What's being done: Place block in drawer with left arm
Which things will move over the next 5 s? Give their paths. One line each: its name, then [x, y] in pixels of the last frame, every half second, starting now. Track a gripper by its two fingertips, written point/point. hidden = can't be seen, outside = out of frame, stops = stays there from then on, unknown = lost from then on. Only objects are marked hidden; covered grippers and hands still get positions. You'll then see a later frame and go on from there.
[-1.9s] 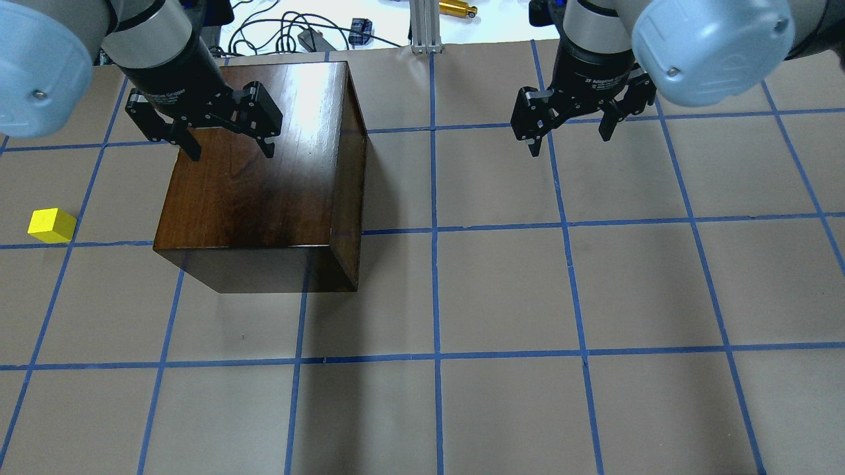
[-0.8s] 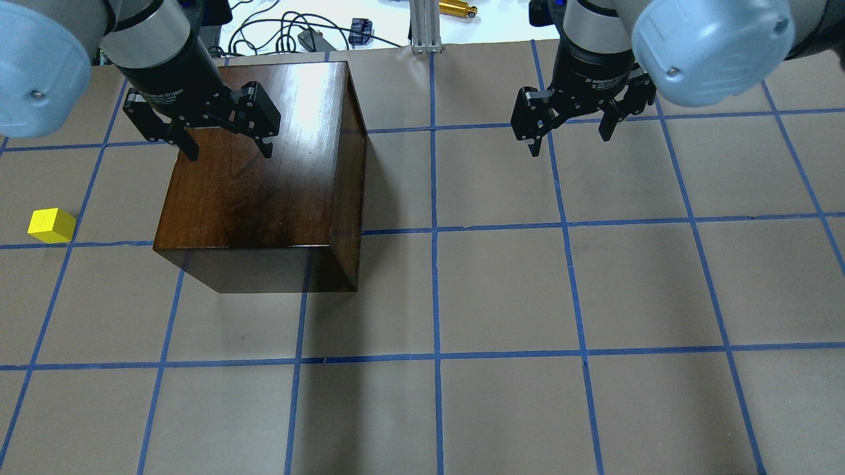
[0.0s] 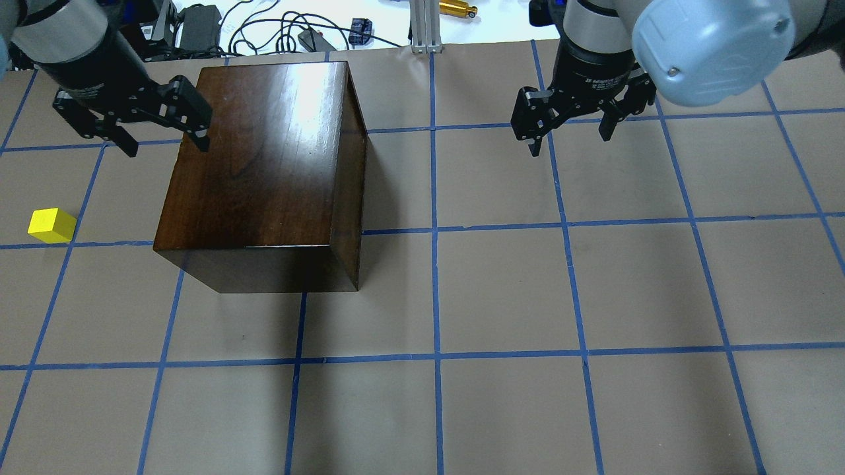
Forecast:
wooden drawer with metal handle: hidden hidden hidden hidden hidden hidden hidden hidden [227, 172] [211, 173] [189, 175]
robot's left gripper: [139, 152]/[204, 146] [36, 175]/[98, 161] [11, 192]/[67, 173] [69, 187]/[111, 172] [111, 186]/[143, 171] [142, 183]/[173, 170] [160, 183]/[191, 172] [167, 187]/[197, 175] [160, 186]/[191, 174] [145, 190]/[175, 177] [120, 197]/[150, 183]

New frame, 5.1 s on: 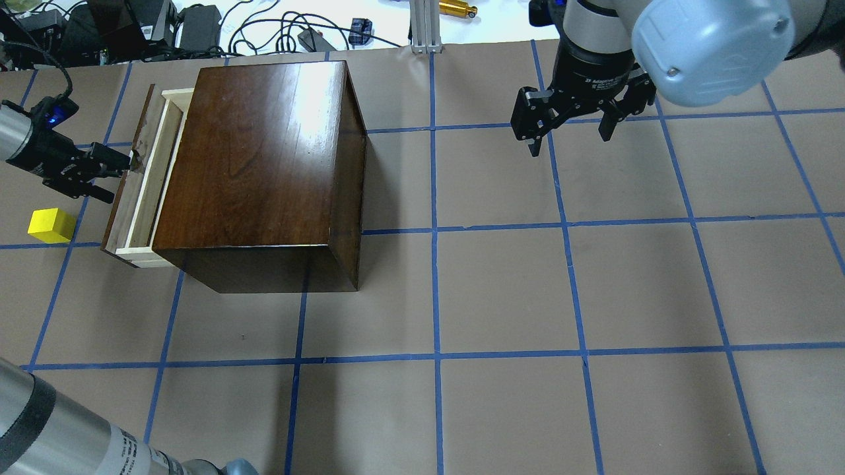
wooden drawer with metal handle: [184, 175] [173, 176] [163, 177] [156, 178] stops
robot's left gripper: [115, 199]/[145, 184] [96, 203]/[126, 186] [86, 204]/[115, 188] [70, 195]/[102, 179] [30, 188]/[69, 172] outside/[37, 174] [1, 185]/[58, 168] [114, 170]/[180, 156] [183, 152]/[250, 144] [192, 143]/[258, 136] [185, 141]/[251, 136]

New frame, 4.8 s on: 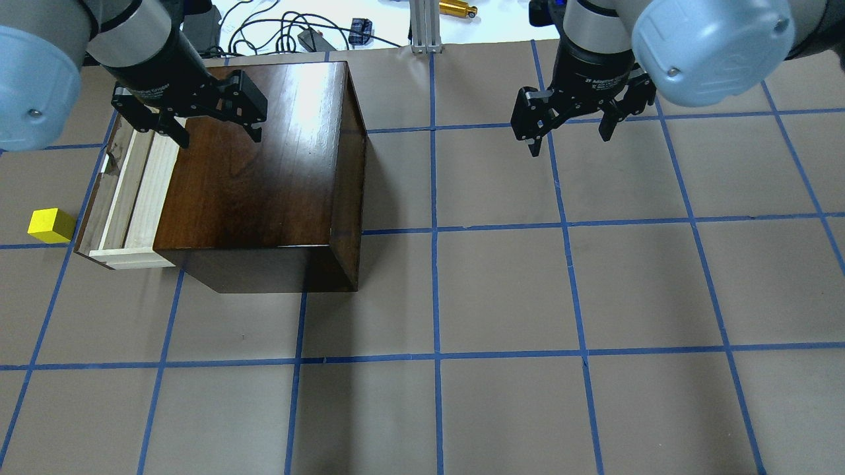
robot's left gripper: [190, 142]/[256, 136] [154, 139]/[220, 138] [65, 149]/[125, 158] outside/[11, 198] outside outside [4, 184]/outside [32, 195]/[26, 234] [44, 201]/[36, 239] [49, 209]/[40, 247] [55, 213]/[47, 250]

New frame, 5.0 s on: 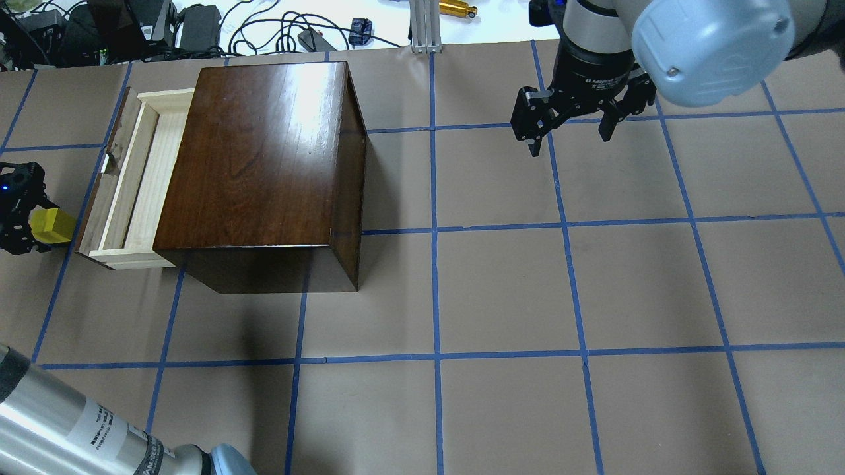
yellow block: [51, 226] [52, 226] [53, 226] [53, 226] [53, 226] [53, 226] [50, 224] [27, 208] [14, 177] [54, 147] [123, 141]
robot's left gripper: [55, 213]/[47, 250] [61, 214]/[53, 251] [63, 216]/[55, 251] [64, 224]/[59, 246] [64, 224]/[59, 246] [64, 223]/[59, 245] [63, 223]/[58, 245] [43, 207]/[37, 230] [11, 179]/[4, 206] [64, 136]/[59, 164] [137, 139]/[131, 165]

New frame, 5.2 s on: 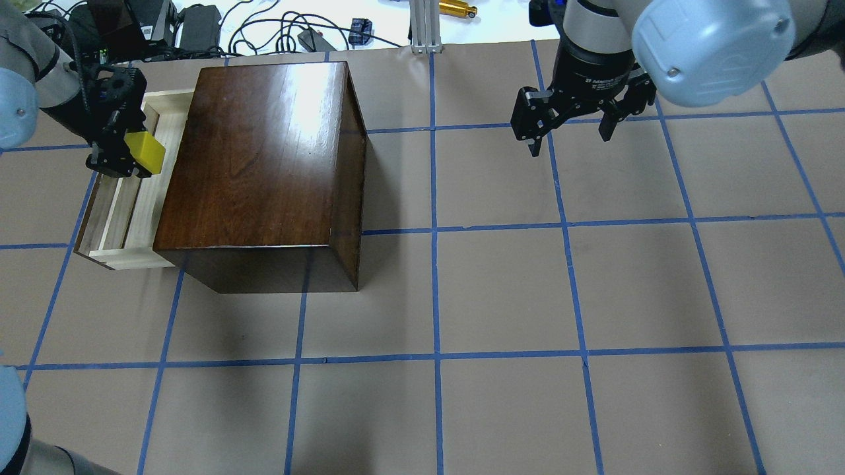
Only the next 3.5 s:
yellow block: [143, 153] [155, 170] stops
robot's left gripper: [152, 149]/[146, 175] [162, 158]/[156, 184] [144, 138]/[134, 183] [96, 135]/[91, 183] [109, 148]/[144, 181] [178, 145]/[240, 157] [187, 147]/[254, 148] [189, 149]/[257, 151]

